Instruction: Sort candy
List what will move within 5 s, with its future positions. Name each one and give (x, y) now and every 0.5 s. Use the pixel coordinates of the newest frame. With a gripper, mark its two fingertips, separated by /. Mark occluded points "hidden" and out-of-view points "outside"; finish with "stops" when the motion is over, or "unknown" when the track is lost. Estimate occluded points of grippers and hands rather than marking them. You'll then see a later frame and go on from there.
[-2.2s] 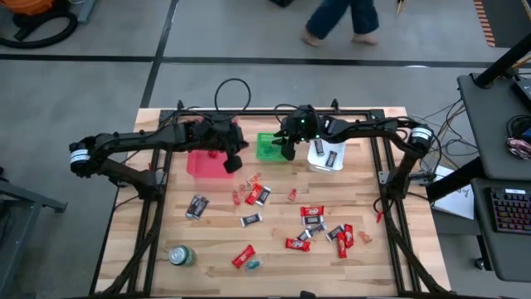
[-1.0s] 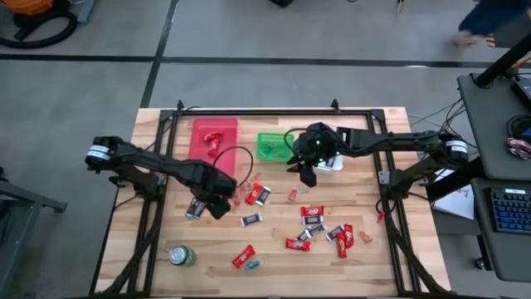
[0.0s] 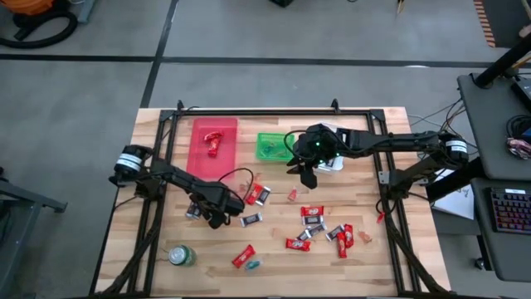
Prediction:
brown and silver chocolate bar: (200, 208) hidden hidden hidden hidden hidden hidden hidden hidden hidden (243, 209)
robot's left gripper: (197, 203)/(203, 210) (200, 206)/(203, 210) (215, 209)/(215, 209) (225, 210)/(225, 210) (219, 210)/(221, 217) (233, 198)/(235, 203) (228, 206)/(229, 209) (221, 206)/(223, 218) (218, 210)/(219, 215) (222, 212)/(222, 212) (237, 205)/(237, 205)
robot's right gripper: (288, 172)/(288, 166) (288, 172)/(288, 166) (289, 173)/(289, 167) (291, 176)/(291, 171) (291, 178)/(291, 172) (285, 175)/(285, 169) (283, 173)/(283, 168) (283, 173)/(282, 167) (283, 173)/(282, 167) (284, 175)/(283, 169) (271, 183)/(269, 177)

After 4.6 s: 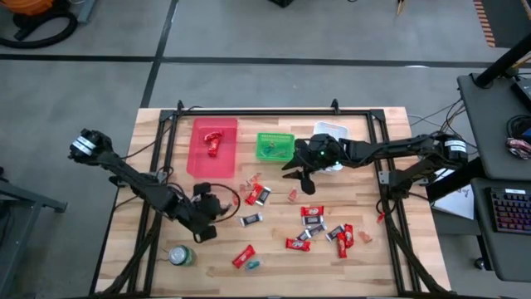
brown and silver chocolate bar: hidden (243, 209) (244, 208) (244, 208) (244, 208) hidden hidden (255, 190) (255, 190) hidden (332, 149)
robot's left gripper: (225, 211)/(225, 211) (237, 206)/(237, 206) (242, 209)/(244, 216) (241, 205)/(246, 215) (240, 207)/(243, 213) (242, 209)/(243, 210) (248, 195)/(248, 195) (252, 193)/(252, 193) (252, 189)/(253, 191) (244, 176)/(247, 183) (236, 164)/(239, 171)
robot's right gripper: (282, 176)/(282, 170) (270, 184)/(268, 178) (270, 184)/(269, 179) (270, 185)/(269, 179) (275, 178)/(273, 172) (278, 182)/(276, 176) (264, 191)/(262, 183) (258, 193)/(255, 185) (257, 189)/(257, 188) (288, 152)/(288, 152) (324, 136)/(327, 133)

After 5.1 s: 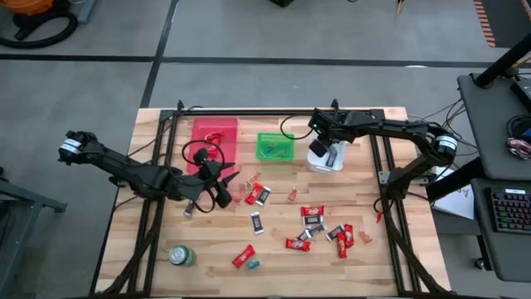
robot's left gripper: (235, 164)/(239, 171) (238, 170)/(242, 176) (241, 175)/(244, 182) (243, 180)/(246, 187) (253, 187)/(256, 193) (254, 189)/(257, 195) (252, 192)/(255, 197) (253, 196)/(254, 197) (254, 196)/(254, 196) (253, 197)/(253, 198) (252, 194)/(256, 203)
robot's right gripper: (324, 137)/(328, 133) (322, 138)/(326, 134) (317, 141)/(322, 136) (316, 141)/(321, 136) (315, 141)/(320, 135) (314, 143)/(319, 138) stops

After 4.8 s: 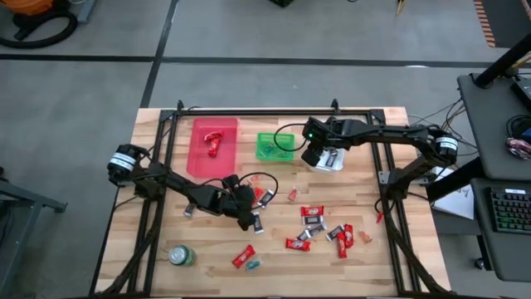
red KitKat bar: (255, 197) (253, 191) (251, 186) hidden hidden hidden (201, 149) stops
robot's left gripper: (252, 194)/(254, 201) (252, 195)/(256, 202) (251, 193)/(251, 194) (226, 156)/(226, 156) (207, 141)/(208, 143) (207, 140)/(212, 144) (235, 156)/(239, 162) (247, 175)/(248, 183) (250, 173)/(251, 178) (252, 170)/(253, 175) (255, 171)/(255, 176)
robot's right gripper: (312, 145)/(316, 139) (311, 145)/(315, 140) (310, 145)/(314, 139) (309, 144)/(313, 138) (308, 144)/(313, 138) (308, 145)/(312, 140) (299, 178)/(301, 172) (299, 193)/(297, 186) (296, 199)/(294, 192) (294, 197)/(292, 191) (293, 195)/(293, 195)

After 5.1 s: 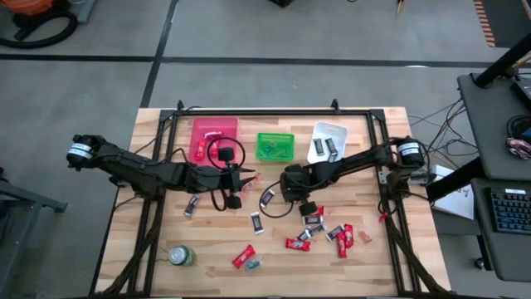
robot's left gripper: (255, 171)/(255, 176) (255, 171)/(255, 176) (254, 171)/(255, 176) (254, 171)/(255, 176) (254, 172)/(255, 176) (228, 173)/(230, 177) (204, 188)/(207, 191) (193, 201)/(196, 204) (190, 200)/(197, 206) (190, 202)/(196, 208) (194, 205)/(195, 205)
robot's right gripper: (293, 195)/(293, 195) (281, 177)/(281, 177) (281, 140)/(281, 140) (281, 141)/(281, 140) (280, 142)/(282, 138) (278, 145)/(279, 141) stops

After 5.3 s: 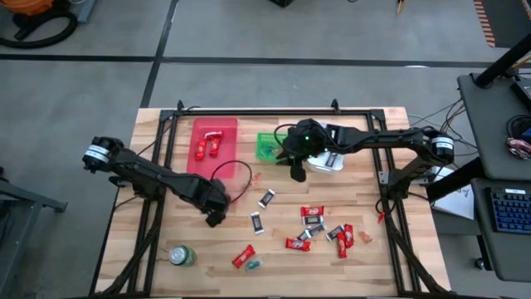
robot's left gripper: (210, 204)/(210, 204) (262, 202)/(262, 202) (266, 202)/(266, 203) (266, 201)/(266, 201) stops
robot's right gripper: (277, 163)/(277, 159) (271, 183)/(270, 179) (266, 188)/(265, 184) (265, 189)/(263, 185) (264, 188)/(262, 183) (265, 189)/(263, 185) (263, 184)/(261, 180) stops

